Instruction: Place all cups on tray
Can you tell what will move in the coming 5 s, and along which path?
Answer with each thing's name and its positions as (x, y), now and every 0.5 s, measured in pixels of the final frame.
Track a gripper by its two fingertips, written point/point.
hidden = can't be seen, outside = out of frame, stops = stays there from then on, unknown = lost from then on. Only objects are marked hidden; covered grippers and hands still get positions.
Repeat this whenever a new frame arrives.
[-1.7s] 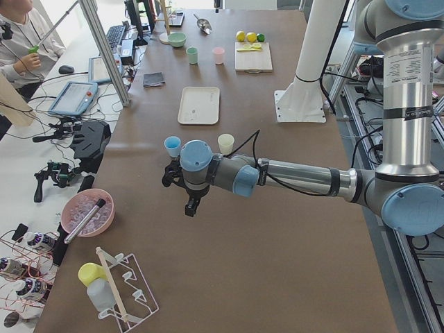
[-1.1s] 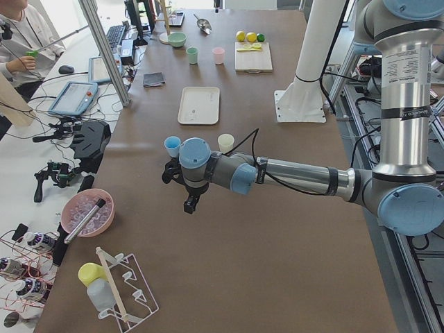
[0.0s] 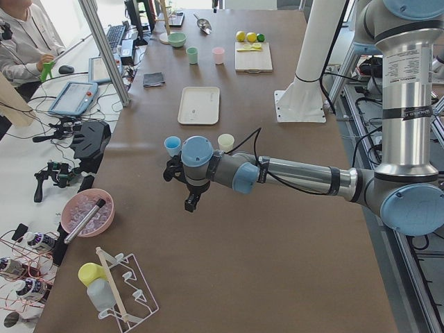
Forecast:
pale yellow cup: (226, 144) hidden hidden hidden hidden hidden (226, 144) (226, 144) (226, 144) (223, 132) (218, 118)
pink cup: (219, 56) (219, 56) (219, 56) (219, 56) (218, 56) (216, 56) (212, 60) (204, 71) (203, 81) (203, 85) (205, 87)
robot's left gripper: (193, 208)/(204, 187) (193, 201)/(204, 181) (195, 184)/(203, 164) (197, 174)/(203, 154) (196, 173)/(202, 153) (198, 168)/(203, 148) (211, 155)/(213, 137) (220, 156)/(223, 140) (219, 153)/(223, 140) (220, 145)/(221, 141) (213, 121)/(213, 120)
robot's right gripper: (214, 15)/(213, 11) (214, 17)/(213, 13) (215, 29)/(213, 25) (217, 45)/(215, 41) (218, 53)/(216, 49) (218, 54)/(217, 53) (211, 56)/(211, 56) (203, 68)/(203, 68) (202, 79)/(202, 78) (203, 83)/(203, 83) (204, 84)/(204, 83)

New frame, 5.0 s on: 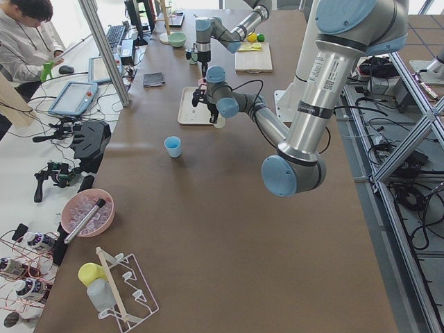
blue cup: (173, 146) (173, 146) (173, 146) (173, 146) (173, 146) (173, 146) (173, 146) (173, 146) (173, 143) (173, 131) (177, 118)
pale yellow cup: (219, 118) (212, 114) (205, 110) (201, 108) (201, 108) hidden hidden (201, 108) stops
green cup: (192, 56) (192, 56) (192, 56) (192, 56) (192, 56) (189, 56) (185, 56) (187, 68) (189, 78) (188, 83) (188, 86)
robot's left gripper: (214, 123)/(214, 122) (204, 108)/(204, 108) (197, 111)/(198, 110) (192, 113)/(194, 103) (190, 112)/(192, 100) (181, 113)/(184, 100) (157, 138)/(164, 124) (160, 156)/(167, 142) (167, 160)/(174, 147) (168, 142)/(168, 141) (176, 117)/(177, 117)
robot's right gripper: (204, 84)/(204, 83) (197, 71)/(198, 68) (187, 53)/(188, 48) (185, 49)/(186, 44) (191, 55)/(191, 48) (193, 56)/(193, 53) (187, 55)/(187, 55) (187, 67)/(187, 67) (190, 76)/(190, 76) (189, 77)/(189, 77) (187, 80)/(188, 77)

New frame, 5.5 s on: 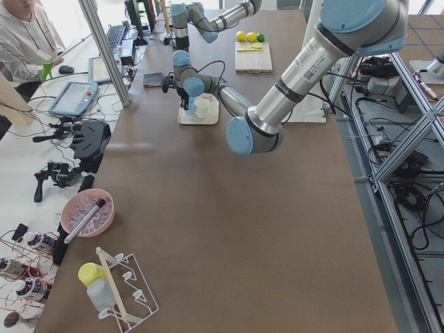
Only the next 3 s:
robot's left gripper: (187, 111)/(187, 110) (171, 122)/(175, 110) (155, 145)/(163, 131) (156, 177)/(168, 161) (170, 190)/(182, 172) (175, 190)/(187, 172) (179, 195)/(191, 177)
robot's right gripper: (184, 66)/(186, 61) (183, 54)/(186, 50) (186, 37)/(187, 32) (194, 21)/(193, 17) (201, 14)/(201, 9) (205, 12)/(204, 7) (207, 8)/(206, 3)

